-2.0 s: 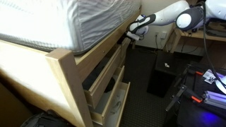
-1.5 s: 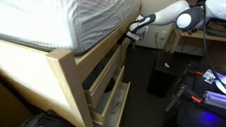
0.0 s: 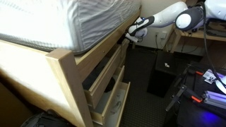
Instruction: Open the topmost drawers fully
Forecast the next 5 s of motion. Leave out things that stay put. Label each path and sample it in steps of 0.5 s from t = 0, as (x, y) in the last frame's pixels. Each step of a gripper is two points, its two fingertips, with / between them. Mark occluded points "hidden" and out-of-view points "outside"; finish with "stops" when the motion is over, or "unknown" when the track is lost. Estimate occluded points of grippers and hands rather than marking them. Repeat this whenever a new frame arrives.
wooden drawer with red clothes: (122, 44) (124, 44) (125, 44) (125, 44) (125, 44) (127, 45) (129, 45) (130, 45) stops
gripper: (128, 44)/(122, 40) (132, 43)/(126, 40) (130, 43)/(124, 40) (130, 44)/(123, 41) (132, 45)/(126, 42) (140, 42)/(134, 40) (144, 41)/(137, 40) (150, 40)/(142, 40) (153, 36)/(145, 35) (152, 33)/(145, 32) (151, 25)/(144, 24)

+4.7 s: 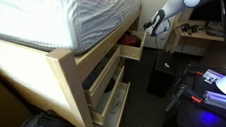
gripper: (152, 29)/(145, 28) (150, 23)/(143, 22) (153, 24)/(146, 22) (146, 35)/(139, 34) (134, 59)/(128, 59) (134, 63)/(128, 64) (130, 75)/(124, 74) (119, 84)/(111, 81) (114, 74)/(106, 69) (114, 60)/(108, 53) (115, 62)/(108, 56)

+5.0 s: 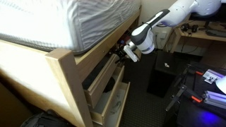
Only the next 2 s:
wooden drawer with blue and black clothes: (99, 76) (99, 76) (100, 77) (104, 80) (109, 83)
gripper: (115, 62)/(108, 56) (113, 64)/(106, 58) (116, 64)/(109, 59) (126, 64)/(118, 59) (141, 73)/(132, 68)

